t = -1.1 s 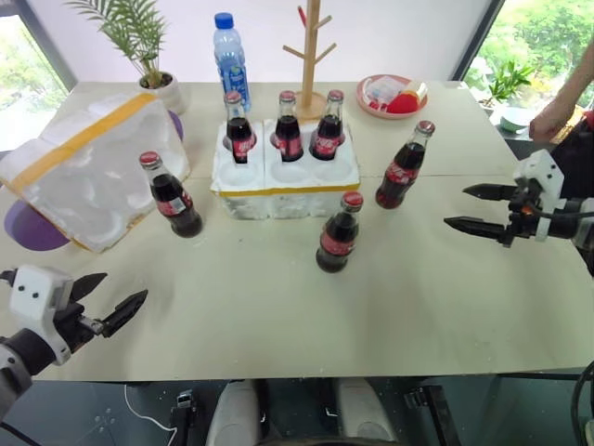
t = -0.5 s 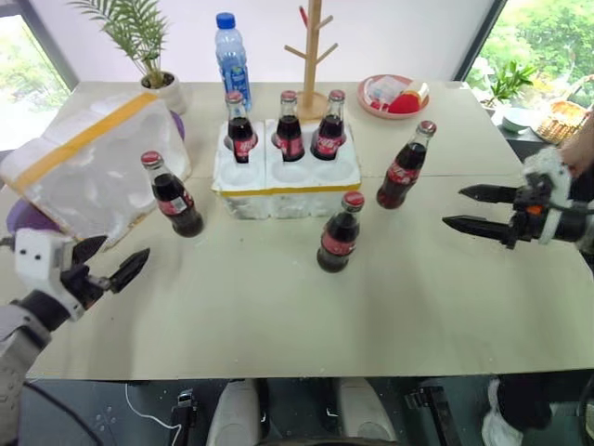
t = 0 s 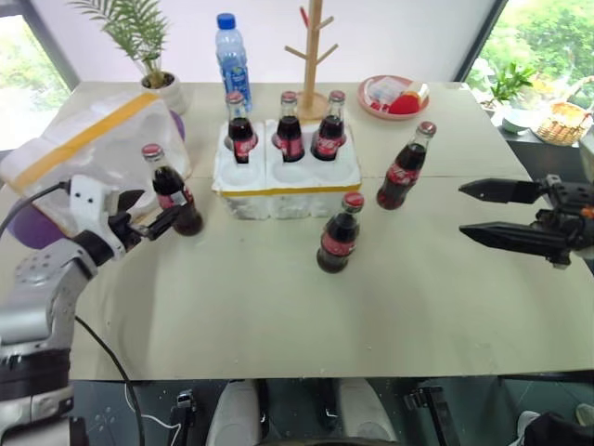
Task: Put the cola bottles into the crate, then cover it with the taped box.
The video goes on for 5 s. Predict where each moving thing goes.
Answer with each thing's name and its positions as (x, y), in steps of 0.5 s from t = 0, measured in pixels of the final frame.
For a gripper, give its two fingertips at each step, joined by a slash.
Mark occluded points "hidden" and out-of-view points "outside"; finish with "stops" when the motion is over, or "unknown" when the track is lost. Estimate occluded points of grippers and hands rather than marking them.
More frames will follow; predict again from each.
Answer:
glass cola bottle: (174, 198) (179, 196) (181, 182) (197, 109) (218, 137) (239, 164) stops
glass cola bottle: (339, 236) (343, 236) (344, 236) (350, 237) (344, 236) (339, 236) (339, 236) (329, 216) (296, 133) (290, 144) (288, 152)
glass cola bottle: (403, 169) (408, 171) (410, 171) (415, 172) (409, 171) (403, 169) stops
white foam box with yellow tape: (97, 171) (102, 167) (102, 167) (111, 164) (104, 168) (97, 171) stops
left gripper: (145, 190)/(183, 205) (174, 185)/(207, 200) (183, 169)/(206, 188) (202, 102)/(224, 122) (210, 114)/(225, 144) (217, 126)/(226, 166) (241, 203)/(250, 244) (230, 188)/(245, 225) (204, 174)/(231, 201) (215, 172)/(240, 201) (229, 170)/(252, 201)
right gripper: (459, 189)/(459, 229) (446, 191)/(444, 232) (441, 189)/(438, 228) (435, 191)/(428, 227) (418, 205)/(408, 240) (402, 218)/(389, 253) (340, 226)/(329, 257) (325, 210)/(305, 231) (290, 133)/(273, 148) (321, 144)/(303, 159) (364, 154)/(344, 168)

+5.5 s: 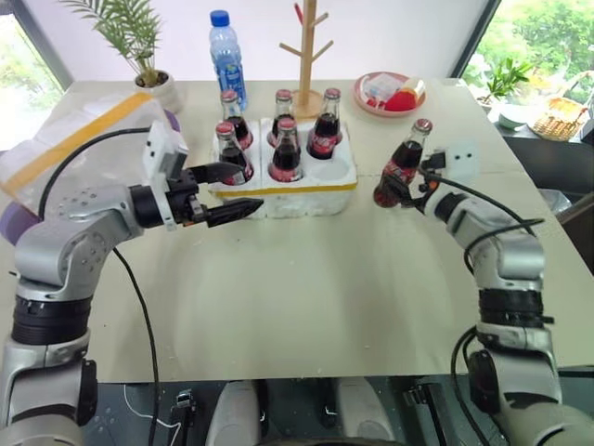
glass cola bottle: (401, 167) (405, 155) (362, 108) (333, 151) (332, 157) (332, 159) (332, 159) (332, 159) (332, 159) (332, 159) hidden
white foam box with yellow tape: (97, 171) (97, 171) (97, 171) (97, 171) (97, 171) (97, 171) (95, 169) (100, 146) (218, 5) (280, 102) (284, 128)
left gripper: (244, 168)/(264, 201) (227, 172)/(252, 204) (226, 176)/(252, 207) (221, 174)/(249, 205) outside outside (45, 226)/(63, 241) (39, 189)/(48, 202) (106, 28)/(113, 43) (178, 96)/(186, 111) (173, 152)/(194, 195)
right gripper: (407, 164)/(385, 177) (401, 145)/(376, 153) (348, 103)/(323, 117) (327, 138)/(304, 153) (350, 132)/(329, 155) (377, 127)/(359, 154) (385, 142)/(368, 175) (406, 151)/(387, 182) (433, 171)/(412, 197) (433, 169)/(410, 193) (431, 178)/(407, 203)

